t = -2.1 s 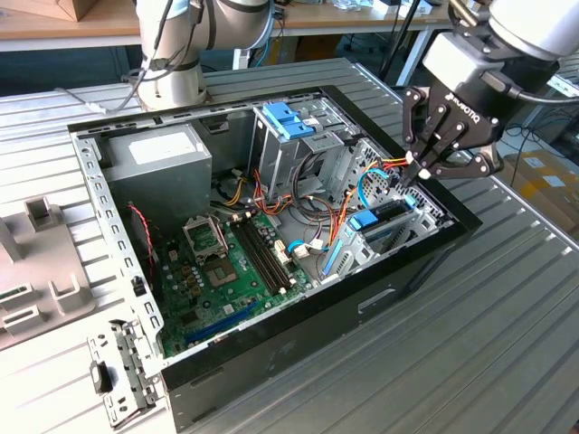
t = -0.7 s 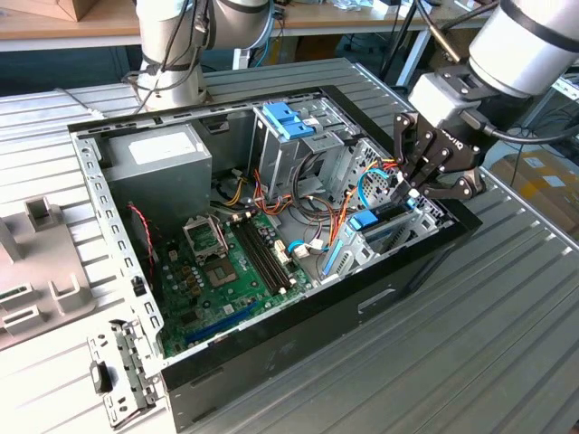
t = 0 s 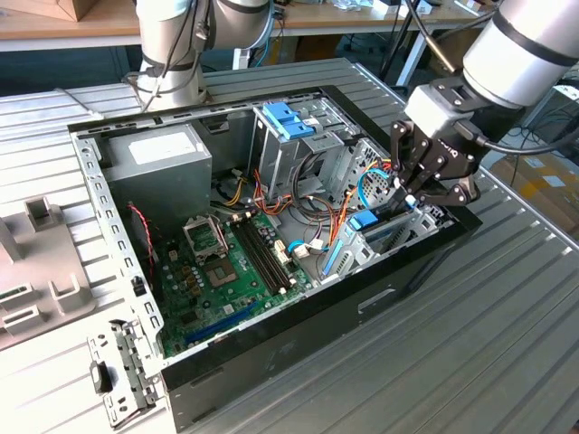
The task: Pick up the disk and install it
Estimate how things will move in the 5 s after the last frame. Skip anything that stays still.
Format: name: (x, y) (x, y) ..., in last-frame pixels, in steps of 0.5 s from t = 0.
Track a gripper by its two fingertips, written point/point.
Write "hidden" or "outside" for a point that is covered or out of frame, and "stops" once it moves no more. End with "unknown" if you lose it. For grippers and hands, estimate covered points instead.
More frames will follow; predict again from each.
gripper: (398, 202)/(398, 202) (396, 206)/(396, 207) (396, 205)/(396, 205) (395, 204)/(395, 205) (394, 208)/(394, 208) (395, 206)/(395, 206) (400, 198)/(401, 198) (407, 189)/(407, 189) (410, 183)/(411, 184) stops

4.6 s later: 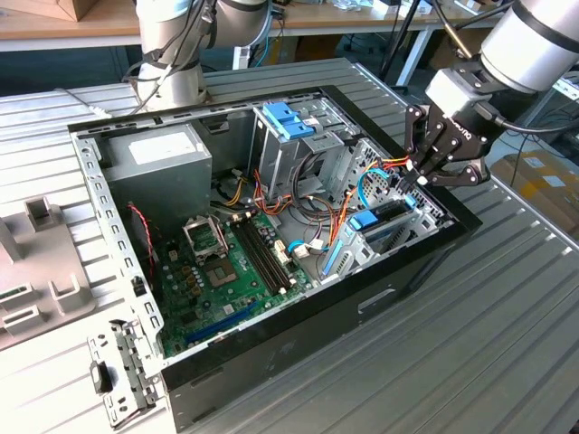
gripper: (410, 183)/(410, 183) (410, 183)/(410, 183) (410, 183)/(410, 183) (413, 181)/(413, 182) (418, 177)/(419, 177) stops

